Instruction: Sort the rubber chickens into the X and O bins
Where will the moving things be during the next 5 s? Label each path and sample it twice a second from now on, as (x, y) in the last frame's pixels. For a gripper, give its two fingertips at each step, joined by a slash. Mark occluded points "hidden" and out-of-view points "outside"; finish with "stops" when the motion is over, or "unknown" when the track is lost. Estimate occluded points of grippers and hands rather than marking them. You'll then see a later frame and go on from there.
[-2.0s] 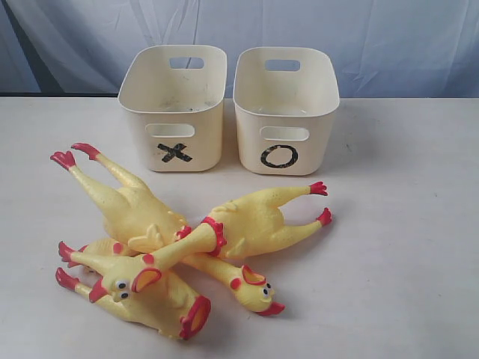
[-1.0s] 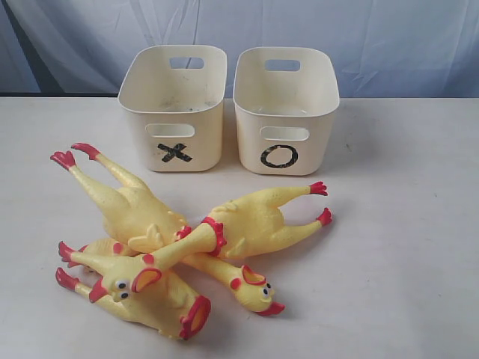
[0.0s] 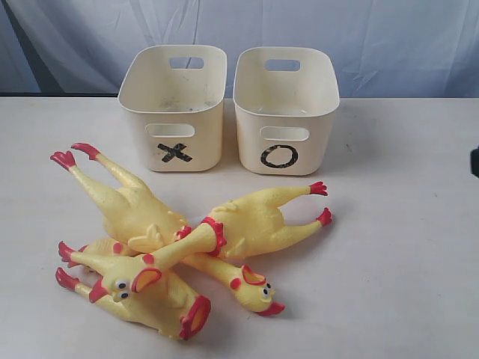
yellow rubber chicken: (223, 236) (223, 236) (223, 236) (223, 236) (223, 236) (223, 236) (223, 236) (223, 234) (223, 232) (218, 213) (218, 165)
robot's right gripper: (476, 161)/(476, 161) (358, 168)/(358, 168) (263, 218)/(263, 218) (195, 267)/(192, 211) (183, 275)/(173, 227) (174, 277)/(162, 232) (168, 276)/(157, 231) (177, 267)/(166, 224) (169, 252)/(164, 234) (167, 232)/(165, 216) (160, 134)/(165, 114)

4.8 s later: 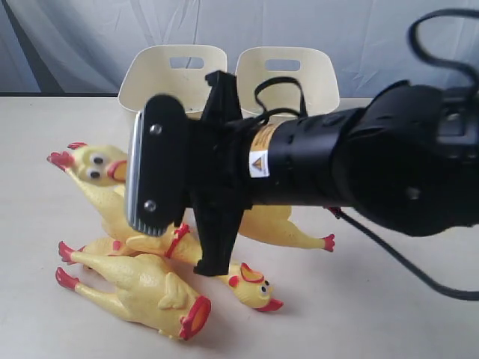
yellow rubber chicken: (213, 196) (234, 124) (290, 78) (347, 31) (366, 8) (332, 17) (298, 27) (289, 51) (278, 65) (273, 71) (274, 77)
robot's right gripper: (160, 182)/(161, 164) (190, 73)/(200, 50) outside outside outside outside outside outside outside (280, 3)/(288, 3) (274, 8)/(291, 9)

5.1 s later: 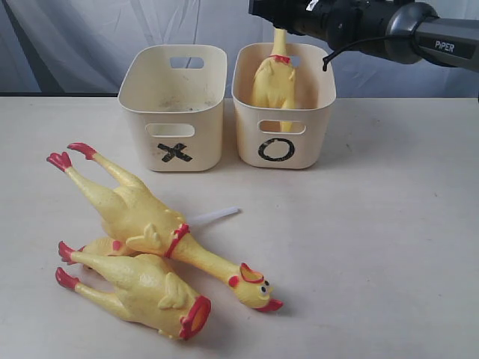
yellow rubber chicken: (152, 224) (152, 224) (152, 224) (152, 224) (152, 224) (152, 224) (152, 224) (153, 225) (154, 227) (166, 194) (194, 112)
robot's right gripper: (274, 8)/(291, 9) (276, 25)/(289, 24) (296, 9)/(296, 9) (232, 65)/(232, 65) (213, 164)/(213, 164) (232, 242)/(242, 230) (206, 259)/(222, 232) (205, 268)/(220, 240) (214, 286)/(220, 275) (214, 262)/(217, 253) (271, 155)/(274, 145)

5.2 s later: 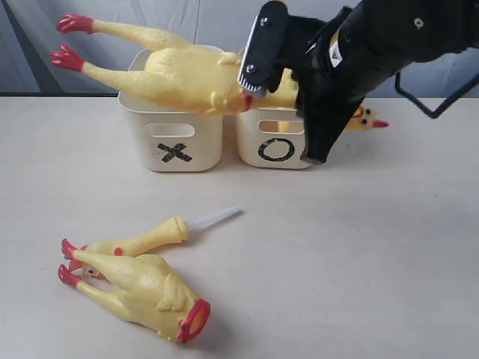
yellow rubber chicken: (206, 79) (282, 21) (323, 17) (325, 15) (325, 37) (318, 52) (315, 64) (313, 68) (312, 72) stops
robot's right gripper: (305, 113)/(308, 101) (390, 13)/(393, 0) outside outside outside outside outside (384, 4)/outside (389, 12)/outside outside outside

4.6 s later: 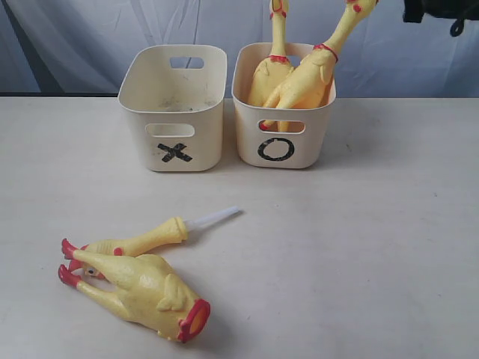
headless rubber chicken body: (144, 293) (144, 293) (144, 293) (144, 293) (144, 293) (144, 293) (144, 293) (156, 277) (168, 260) (177, 199) (174, 59)
robot's left gripper: outside outside outside (29, 182)/(37, 187) (70, 195)/(81, 246) (87, 216)/(78, 281) (125, 238)/(107, 301) (130, 256)/(119, 296) (129, 273)/(121, 299) (146, 196)/(152, 216) (144, 65)/(160, 75)
robot's right gripper: outside (431, 21)/(432, 20) (390, 115)/(390, 115) (424, 168)/(424, 168) outside outside stops

